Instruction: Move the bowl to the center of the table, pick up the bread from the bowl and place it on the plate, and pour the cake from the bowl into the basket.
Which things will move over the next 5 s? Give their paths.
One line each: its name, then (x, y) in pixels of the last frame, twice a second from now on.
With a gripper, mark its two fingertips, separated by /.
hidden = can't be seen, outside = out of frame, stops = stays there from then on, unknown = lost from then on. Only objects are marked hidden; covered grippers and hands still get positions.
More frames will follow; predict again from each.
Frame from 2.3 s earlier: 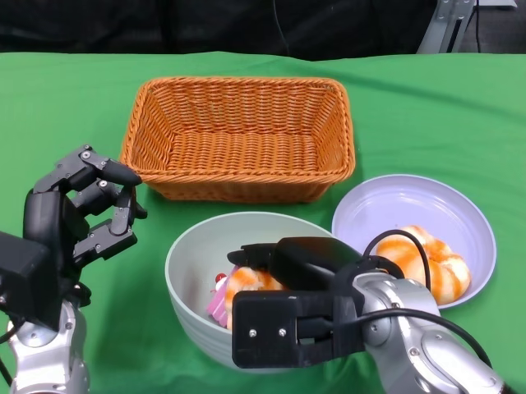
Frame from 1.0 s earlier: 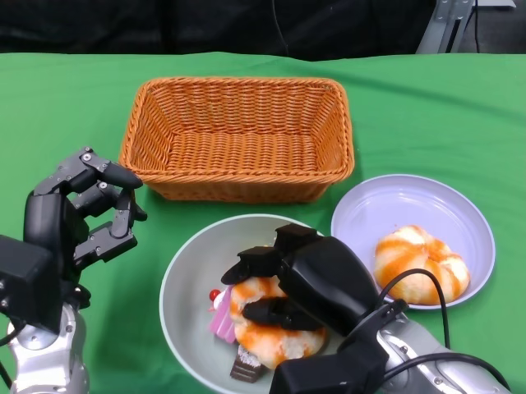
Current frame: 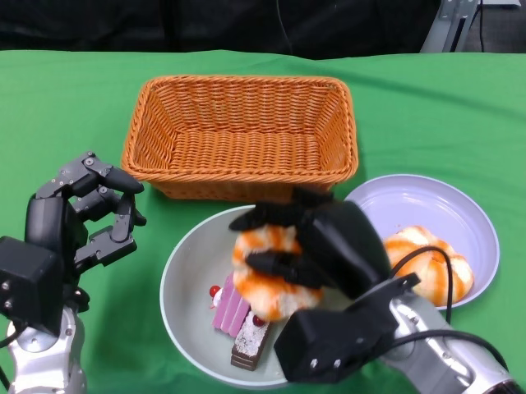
ring-shaped bread: (280, 271) (290, 241) (338, 220) (393, 219) (448, 221) (447, 219) (433, 212) (433, 211) (433, 215) (432, 221) (431, 224)
right gripper: (246, 259)/(229, 226) (259, 227)/(245, 191) (309, 203)/(298, 165) (366, 199)/(359, 162) (423, 199)/(420, 164) (419, 198)/(417, 165) (405, 192)/(401, 160) (407, 192)/(403, 160) (408, 199)/(402, 169) (403, 209)/(399, 172) (396, 214)/(400, 162)

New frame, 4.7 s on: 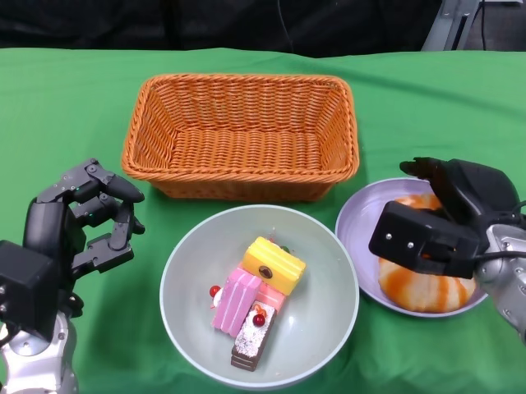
left gripper: (129, 201)/(144, 198) (130, 202)/(145, 199) (129, 203)/(144, 199) (129, 201)/(143, 198) (120, 200)/(134, 198) (111, 200)/(124, 197) (111, 245)/(144, 208) (114, 301)/(171, 223) (155, 337)/(216, 254) (160, 357)/(226, 301) (152, 363)/(215, 331)
right gripper: (398, 213)/(400, 166) (394, 215)/(400, 160) (365, 182)/(373, 112) (377, 179)/(381, 111) (408, 205)/(396, 177) (434, 258)/(420, 251) (439, 264)/(425, 258) (440, 257)/(426, 249) (438, 250)/(424, 241) (436, 246)/(423, 238) (434, 247)/(422, 238)

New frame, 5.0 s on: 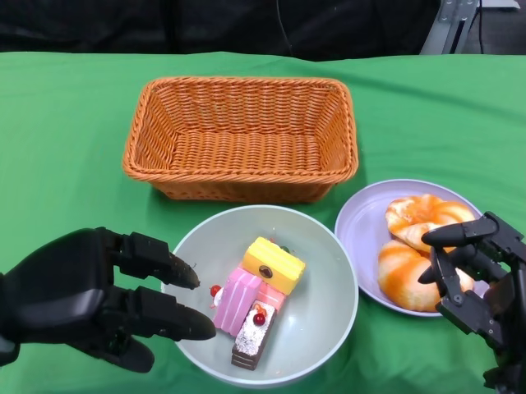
pale green bowl: (259, 296) (259, 296) (259, 296) (259, 296) (259, 296) (260, 292) (257, 281) (254, 267) (258, 248) (262, 228) (273, 187)
yellow cake slice: (273, 266) (273, 266) (273, 266) (273, 266) (273, 266) (273, 260) (268, 250) (264, 238) (272, 220) (281, 202) (291, 164)
magenta striped cake slice: (234, 302) (234, 302) (234, 302) (236, 302) (236, 302) (239, 298) (237, 293) (232, 286) (234, 268) (237, 250) (247, 208)
chocolate cake slice: (252, 336) (252, 336) (252, 336) (252, 336) (253, 335) (259, 328) (260, 317) (259, 304) (265, 285) (270, 267) (280, 223)
salmon pink cake slice: (259, 290) (259, 290) (259, 290) (259, 290) (259, 290) (261, 285) (259, 276) (257, 266) (266, 250) (276, 234) (287, 196)
left gripper: (152, 363)/(215, 331) (167, 372)/(221, 352) (177, 369)/(229, 349) (180, 373)/(235, 350) (186, 378)/(235, 351) (199, 373)/(243, 344) (210, 362)/(242, 339) (215, 350)/(231, 336) (216, 334)/(226, 315) (217, 317)/(221, 294) (229, 276)/(230, 243)
right gripper: (434, 247)/(422, 238) (430, 248)/(417, 239) (425, 246)/(413, 238) (422, 246)/(408, 237) (422, 248)/(409, 239) (419, 250)/(407, 241) (416, 253)/(404, 244) (413, 257)/(401, 247) (412, 259)/(399, 250) (410, 261)/(397, 252) (402, 266)/(390, 257)

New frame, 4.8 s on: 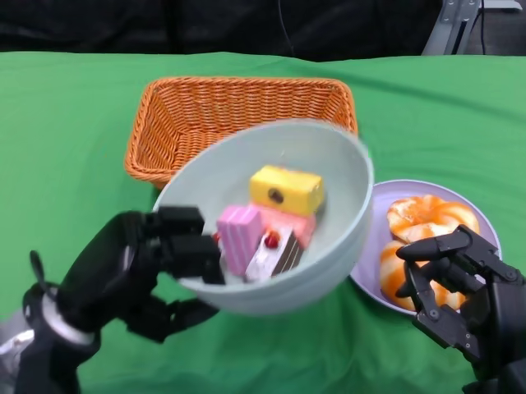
pale green bowl: (265, 217) (285, 142) (296, 113) (313, 91) (313, 74) (323, 65) (313, 47) (297, 39) (288, 33) (318, 13) (328, 11)
yellow cake slice: (286, 190) (298, 124) (302, 103) (312, 90) hidden hidden hidden (308, 127) (307, 121) stops
magenta striped cake slice: (239, 239) (258, 162) hidden hidden hidden hidden hidden (277, 146) hidden hidden (194, 159)
chocolate cake slice: (274, 255) (290, 175) hidden hidden hidden hidden hidden hidden (284, 156) stops
salmon pink cake slice: (282, 224) (295, 154) (298, 131) hidden hidden hidden hidden hidden (237, 143) stops
left gripper: (218, 307)/(219, 282) (246, 230)/(247, 186) (269, 194)/(267, 136) (293, 165)/(288, 100) (307, 135)/(282, 62) (315, 104)/(272, 38) (297, 70)/(248, 28) (279, 45)/(229, 31) (274, 33)/(225, 30) (303, 46)/(254, 11) (306, 92)/(273, 24)
right gripper: (409, 262)/(396, 253) (390, 273)/(381, 263) (385, 282)/(376, 274) (380, 286)/(369, 279) (375, 291)/(364, 284) (374, 295)/(361, 287) stops

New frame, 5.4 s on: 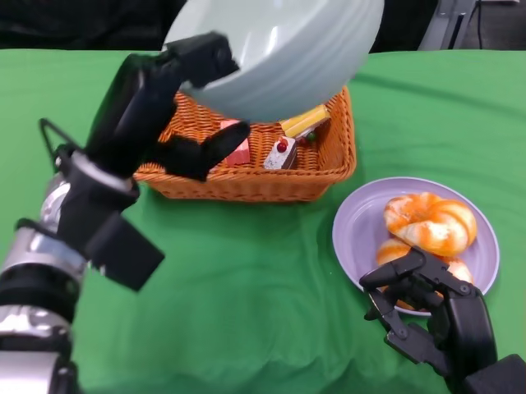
pale green bowl: (276, 29) (211, 106) (183, 207) (179, 267) (186, 278) (195, 278) (206, 272) (203, 272) (207, 271) (212, 270) (212, 270)
left gripper: (248, 127)/(236, 70) (184, 208)/(187, 186) (141, 298)/(152, 292) (126, 345)/(140, 341) (134, 353)/(148, 350) (149, 354)/(162, 353) (163, 348)/(179, 345) (157, 372)/(205, 325) (166, 366)/(222, 272) (188, 332)/(229, 252) (208, 301)/(234, 263)
right gripper: (370, 290)/(359, 282) (371, 283)/(363, 275) (375, 280)/(367, 272) (375, 281)/(366, 273) (373, 281)/(365, 274) (372, 281)/(365, 273) (370, 281)/(363, 274) (371, 283)/(363, 275) (371, 284)/(362, 276) (372, 274)/(363, 266) (377, 255)/(366, 247)

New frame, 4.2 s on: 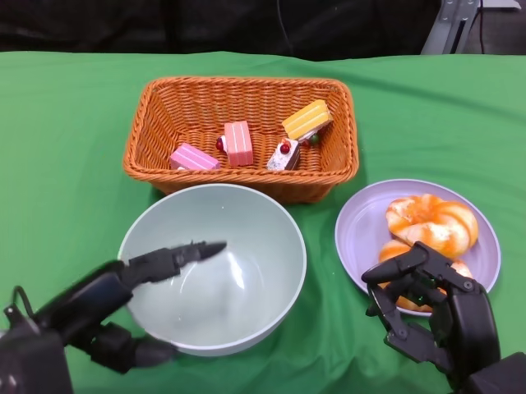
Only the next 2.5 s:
left gripper: (176, 351)/(226, 245) (196, 320)/(231, 256) (216, 288)/(236, 268) (236, 256)/(242, 280) (235, 257)/(239, 281) (234, 258)/(236, 282)
right gripper: (370, 285)/(362, 277) (374, 266)/(364, 258) (379, 248)/(367, 239) (383, 230)/(369, 220) (382, 236)/(368, 228) (381, 242)/(366, 236)

